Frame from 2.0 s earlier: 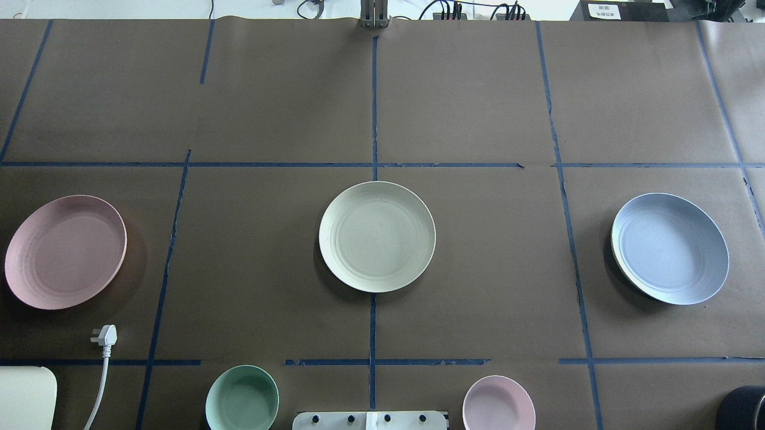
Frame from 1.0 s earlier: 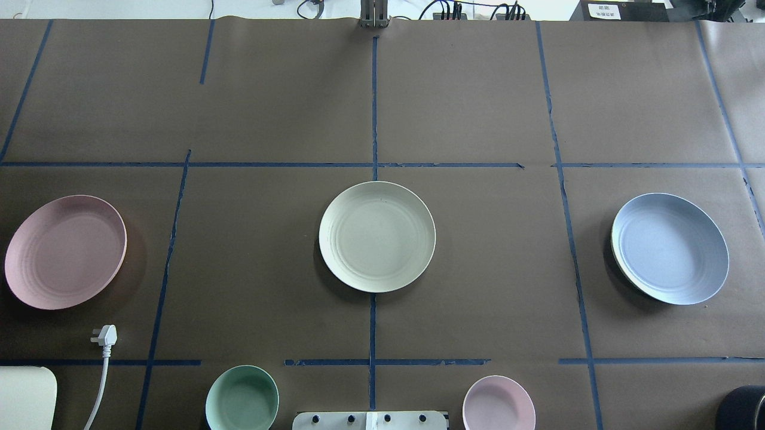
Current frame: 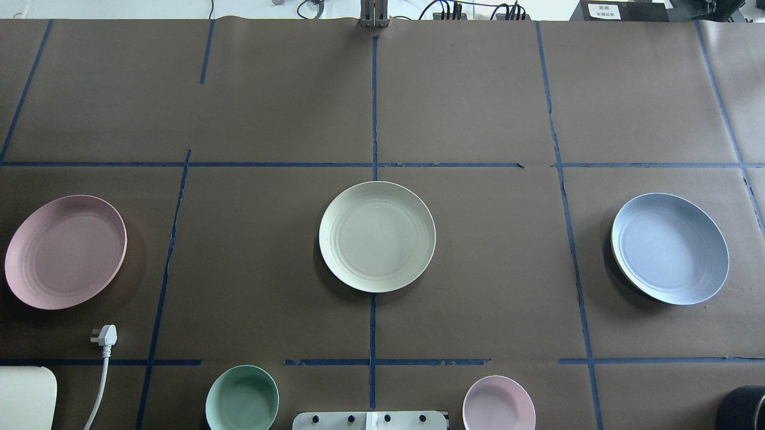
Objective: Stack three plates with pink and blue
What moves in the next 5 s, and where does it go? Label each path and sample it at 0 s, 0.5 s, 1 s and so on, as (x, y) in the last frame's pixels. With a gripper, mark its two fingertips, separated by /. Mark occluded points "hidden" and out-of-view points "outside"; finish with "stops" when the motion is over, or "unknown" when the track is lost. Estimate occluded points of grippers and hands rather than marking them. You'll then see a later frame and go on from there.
pink plate: (66, 252) (66, 252) (66, 252) (76, 247) (138, 214) (229, 213) (351, 247) (387, 257) (381, 243) (378, 236) (378, 235)
robot's left gripper: outside outside outside/(27, 238) (16, 247)/(41, 248) (70, 229)/(72, 229) (195, 196)/(196, 195) (314, 240)/(316, 241) (329, 248)/(340, 249) (302, 208)/(328, 207) (255, 186)/(283, 182) (245, 186)/(274, 181)
robot's right gripper: outside outside outside outside outside outside outside outside outside outside (759, 233)/outside

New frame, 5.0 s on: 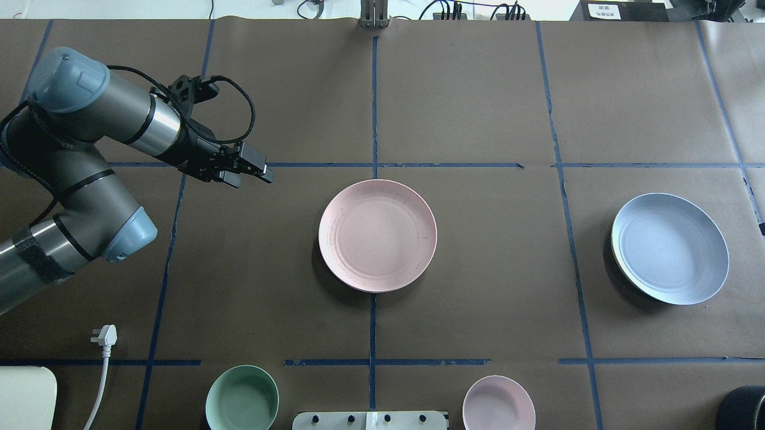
blue plate: (671, 248) (671, 248) (665, 246) (645, 237) (567, 211) (449, 202) (399, 209) (390, 219) (382, 230) (378, 235) (378, 235)
robot's left gripper: (245, 186)/(274, 181) (244, 186)/(274, 181) (244, 186)/(274, 181) (243, 186)/(273, 181) (242, 186)/(273, 181) (242, 186)/(273, 181) (242, 186)/(273, 181) (240, 187)/(271, 181) (197, 182)/(227, 179) (107, 157)/(138, 161) outside/(13, 126)
robot's right gripper: (762, 229)/outside (724, 249)/(759, 250) (712, 248)/(742, 249) (706, 241)/(710, 241) (623, 213)/(625, 213) (494, 205)/(496, 206) (437, 225)/(439, 226) (423, 226)/(439, 233) (512, 183)/(545, 202) (651, 175)/(686, 182) (758, 174)/outside

